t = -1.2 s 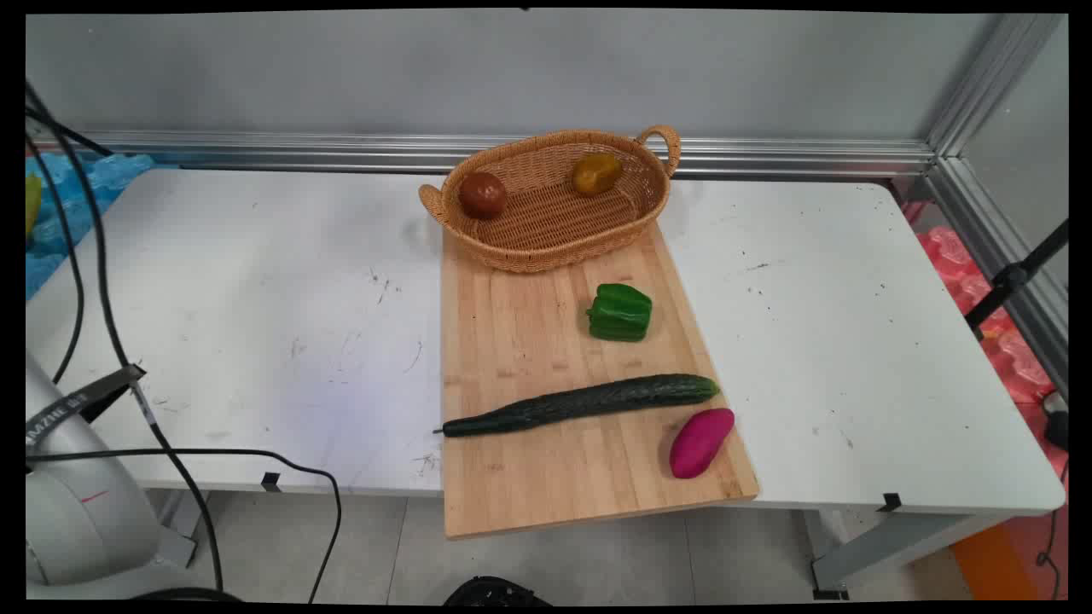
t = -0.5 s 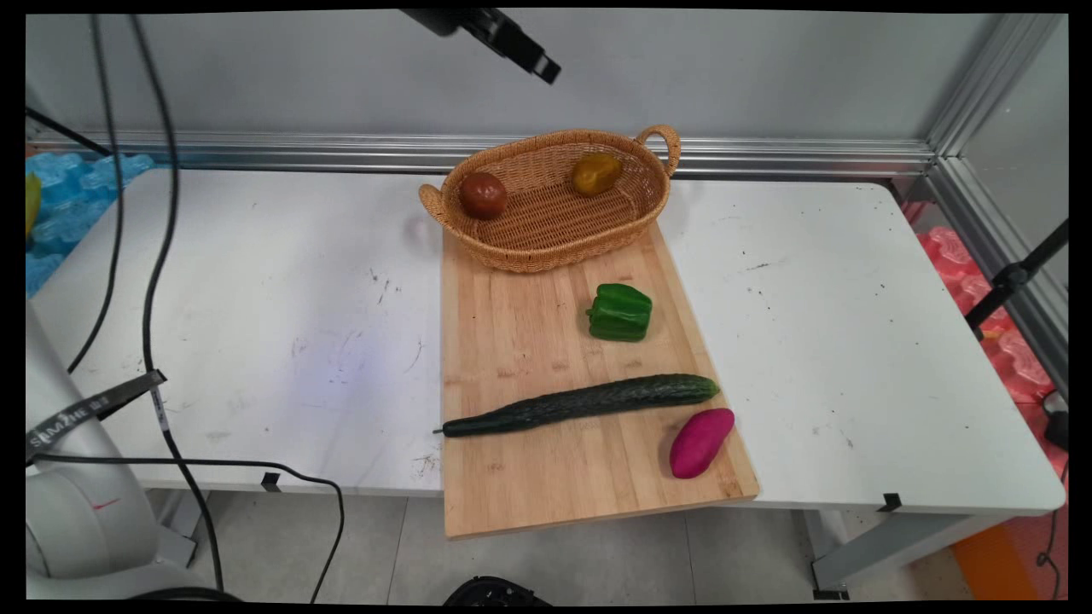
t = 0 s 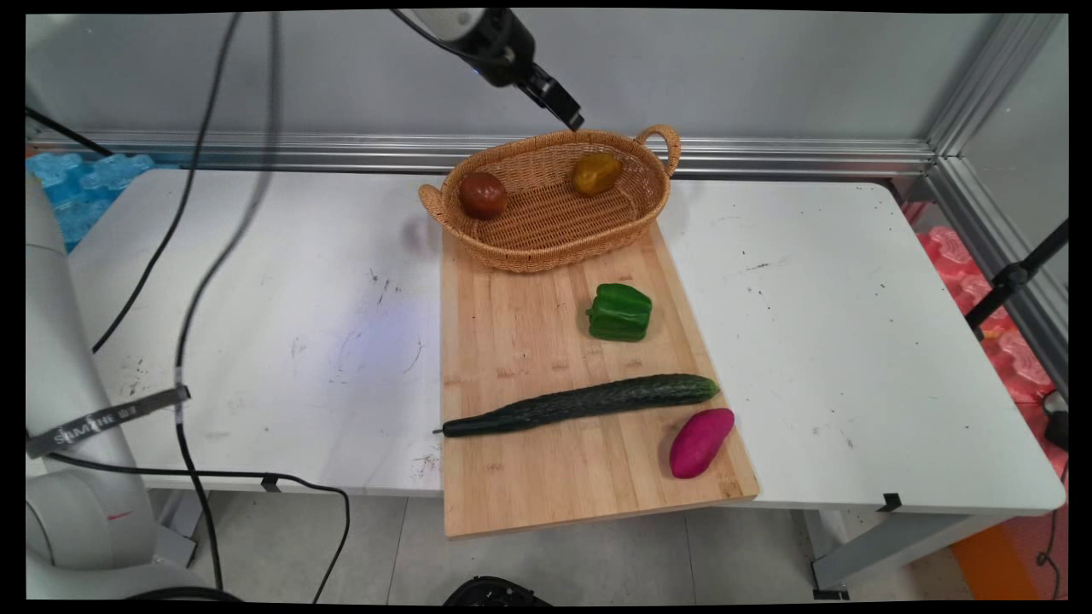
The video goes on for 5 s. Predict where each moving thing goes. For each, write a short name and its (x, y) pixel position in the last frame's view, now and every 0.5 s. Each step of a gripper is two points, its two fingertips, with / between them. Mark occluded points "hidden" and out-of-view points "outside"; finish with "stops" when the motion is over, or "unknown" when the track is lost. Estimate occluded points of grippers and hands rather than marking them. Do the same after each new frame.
yellow-brown potato: (595, 172) (595, 173) (595, 173) (595, 173) (583, 155) (572, 137) (552, 142) (521, 180) (490, 218) (496, 279) (510, 320)
robot gripper: (575, 130)/(578, 119) (587, 150)/(589, 134) (598, 170)/(601, 150) (608, 188)/(610, 163) (594, 172)/(595, 145) (580, 155)/(580, 128) (556, 162)/(558, 130) (519, 205)/(524, 162) (481, 247)/(490, 194) (487, 306)/(496, 257) (500, 344)/(511, 297)

